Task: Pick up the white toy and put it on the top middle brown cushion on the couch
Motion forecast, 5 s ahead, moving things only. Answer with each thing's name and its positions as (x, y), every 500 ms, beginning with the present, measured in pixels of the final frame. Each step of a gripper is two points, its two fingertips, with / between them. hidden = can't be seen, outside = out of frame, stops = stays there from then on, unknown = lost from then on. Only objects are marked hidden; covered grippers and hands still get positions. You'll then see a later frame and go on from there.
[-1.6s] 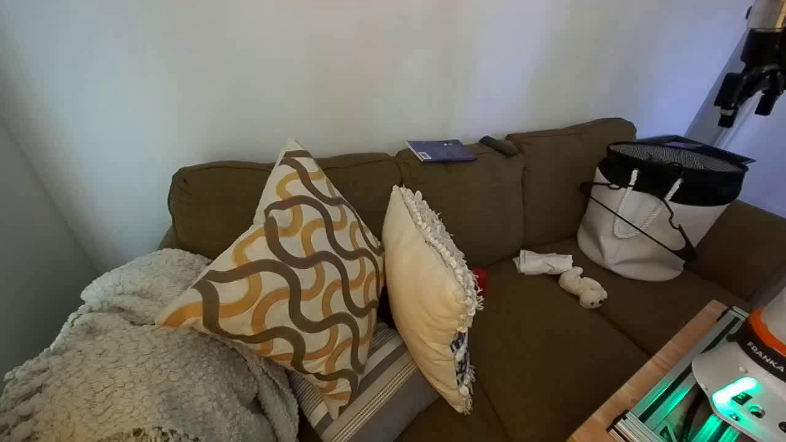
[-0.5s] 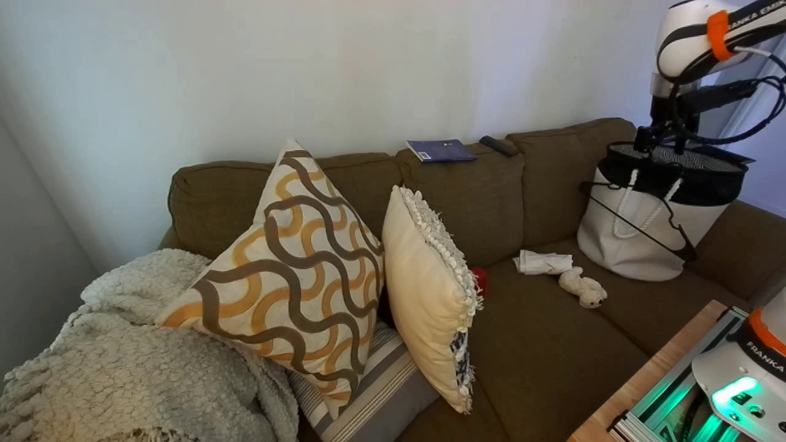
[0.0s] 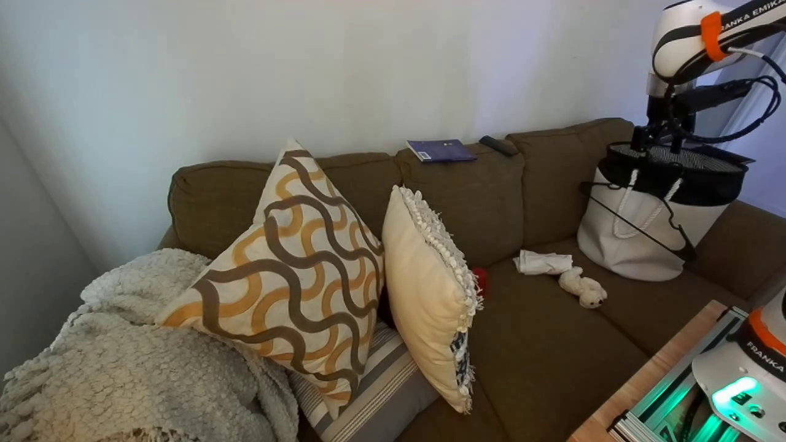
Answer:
gripper: (674, 153)/(645, 164) (644, 153)/(617, 163) (616, 204)/(593, 213) (609, 239)/(588, 247) (598, 236)/(576, 244) (605, 267)/(582, 274) (595, 275)/(576, 286) (591, 274)/(573, 286) (584, 284)/(570, 293) (579, 288)/(575, 291) (585, 289)/(582, 291)

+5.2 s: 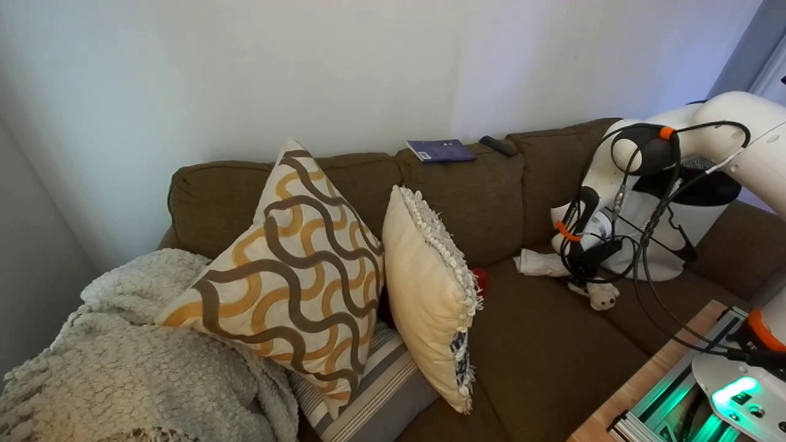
white plush toy: (594, 290) (594, 274) (593, 257) (585, 235) (550, 184) (528, 155) (516, 132) (501, 109) (486, 100) (479, 99) (479, 99)
gripper: (591, 290)/(588, 292) (607, 268)/(604, 271) (610, 243)/(607, 245) (579, 238)/(575, 239) (548, 183)/(545, 184) (521, 149)/(518, 149) (515, 138)/(512, 138) (504, 97)/(500, 96) (479, 96)/(476, 94) stops

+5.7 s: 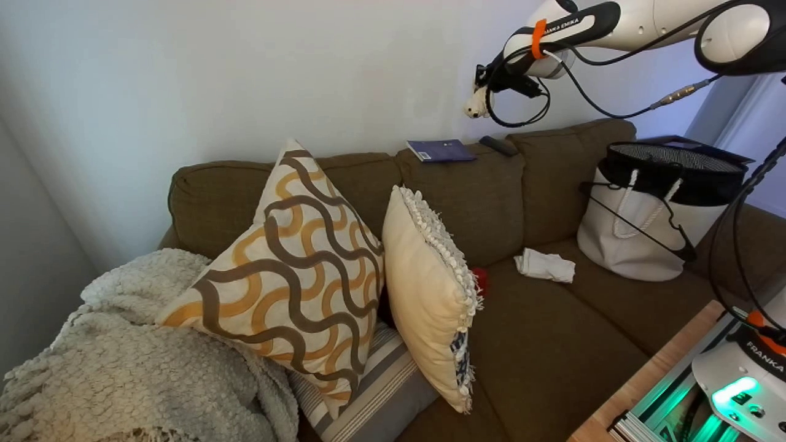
white plush toy: (479, 98) (479, 96) (482, 111) (484, 116) (483, 117) (483, 117) (483, 118) (479, 126) (475, 132) (468, 137) (466, 139)
gripper: (480, 95)/(476, 93) (479, 92)/(476, 90) (485, 114)/(481, 112) (484, 113)/(481, 111) (484, 114)/(481, 113) (484, 115)/(481, 113) (484, 115)/(481, 113) (482, 121)/(479, 119) (477, 127)/(474, 124) (483, 137)/(470, 127) (490, 131)/(472, 118)

